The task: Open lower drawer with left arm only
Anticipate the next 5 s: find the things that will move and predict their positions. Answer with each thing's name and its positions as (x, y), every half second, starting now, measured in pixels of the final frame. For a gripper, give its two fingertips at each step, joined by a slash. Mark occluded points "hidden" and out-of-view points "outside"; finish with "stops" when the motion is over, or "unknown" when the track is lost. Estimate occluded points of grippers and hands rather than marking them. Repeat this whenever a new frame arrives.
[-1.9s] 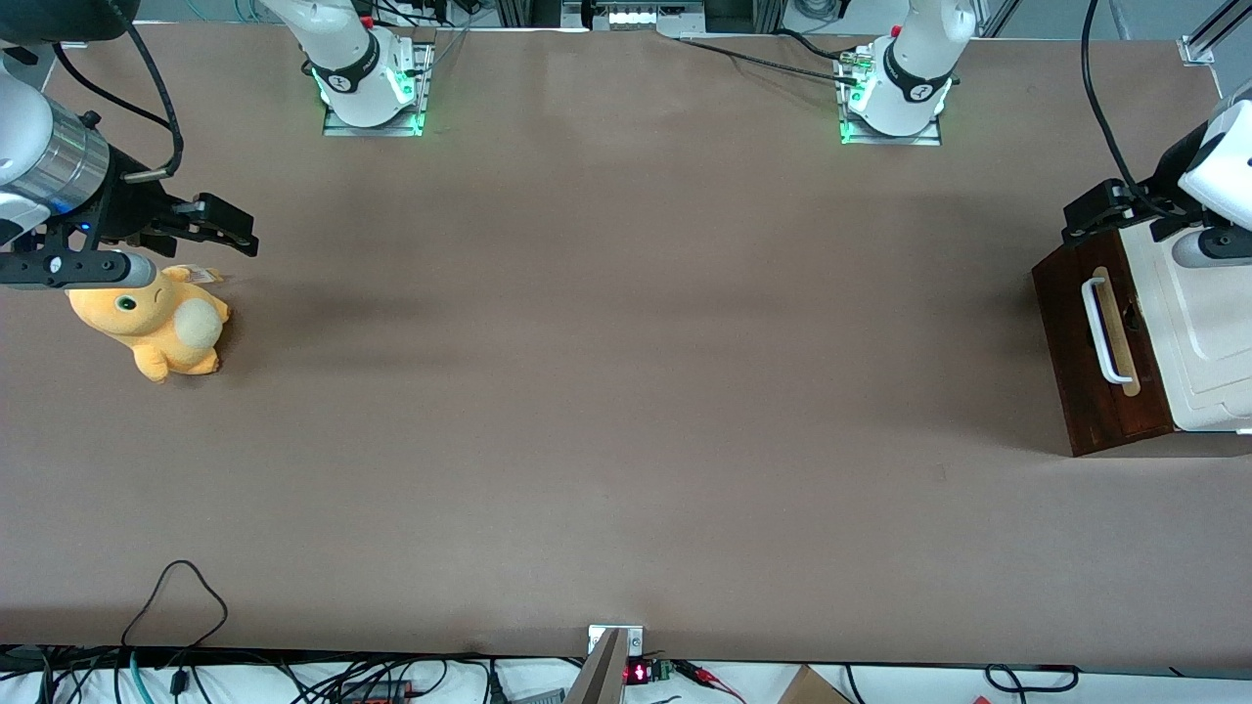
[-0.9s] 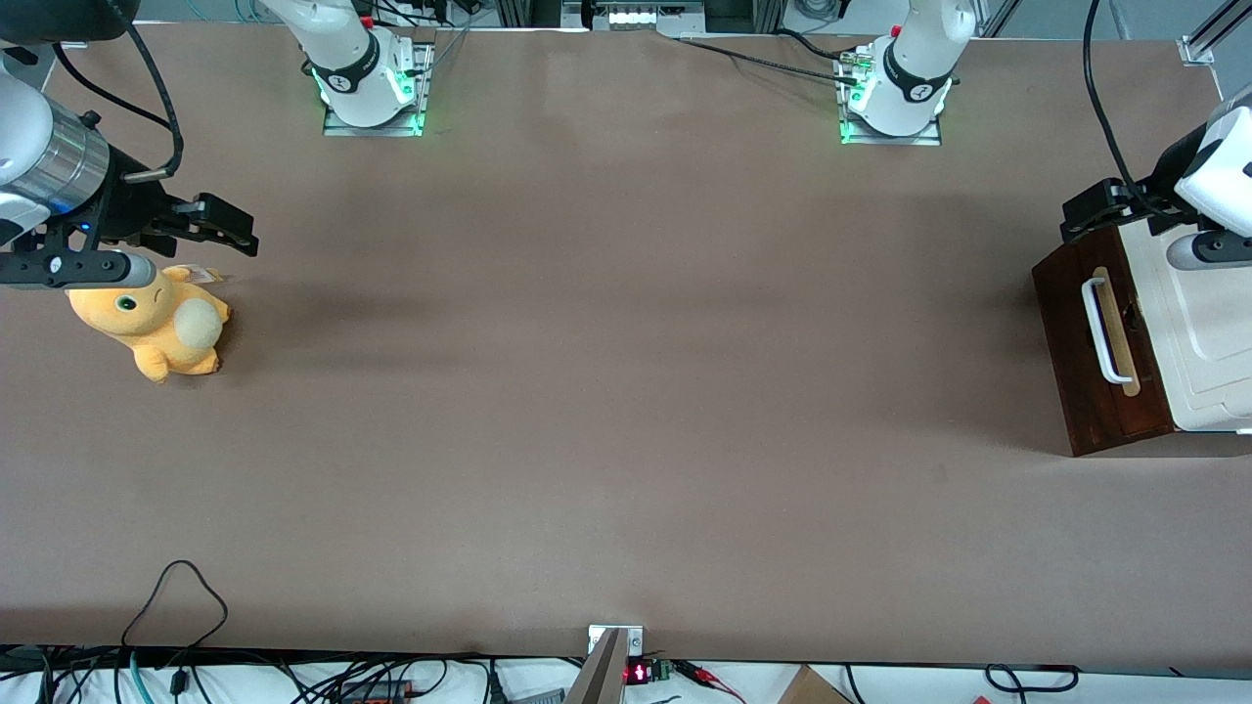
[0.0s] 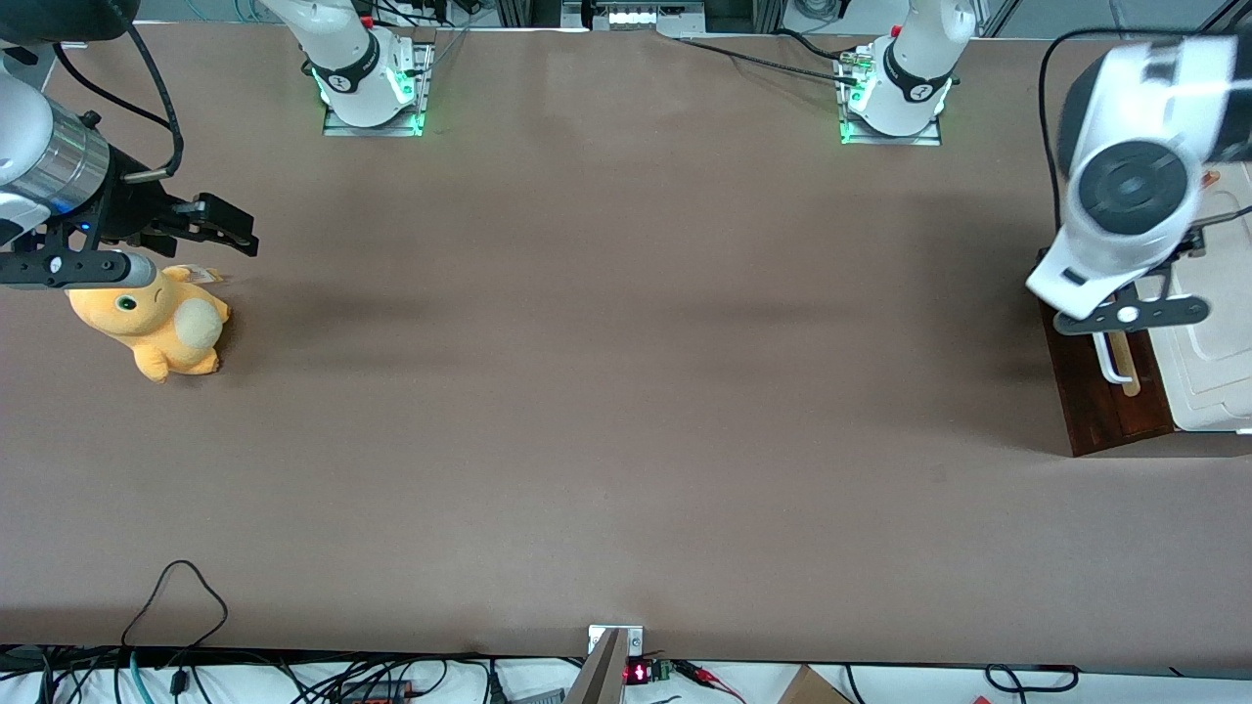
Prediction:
gripper: (1072, 272)/(1160, 259) (1052, 287)/(1125, 270) (1040, 301)/(1098, 290) (1051, 321)/(1101, 312) (1073, 323)/(1123, 314) (1076, 323)/(1120, 313) (1075, 323)/(1114, 311) (1084, 323)/(1117, 313) (1091, 322)/(1114, 315) stops

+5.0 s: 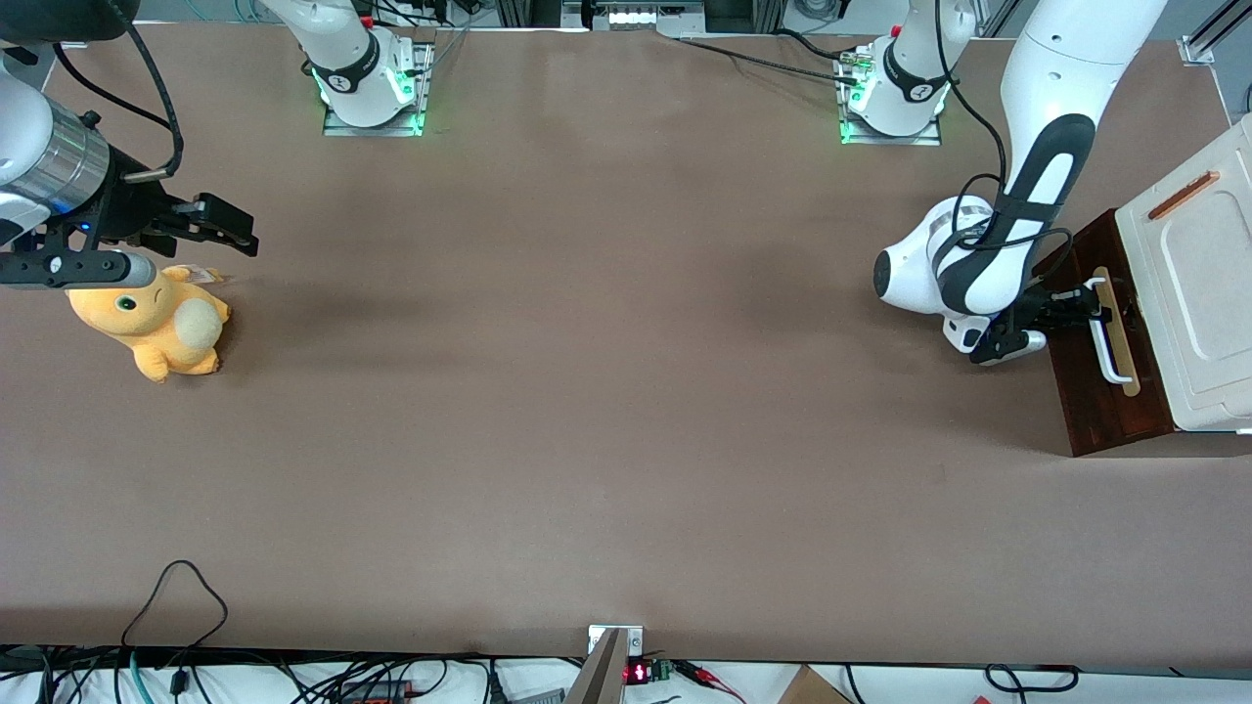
wooden drawer with white handle: (1170, 334) (1170, 334) (1168, 334) (1141, 334) (1114, 334) (1087, 334) stops
gripper: (1096, 321)/(1112, 315) (1103, 318)/(1112, 314) (1101, 319)/(1110, 315) (1057, 324)/(1066, 320) (1013, 329)/(1025, 325) (985, 330)/(1029, 310) (955, 325)/(1015, 300) (959, 294)/(1035, 273) (1028, 266)/(1106, 255) (1034, 274)/(1114, 268) (1023, 269)/(1100, 267)

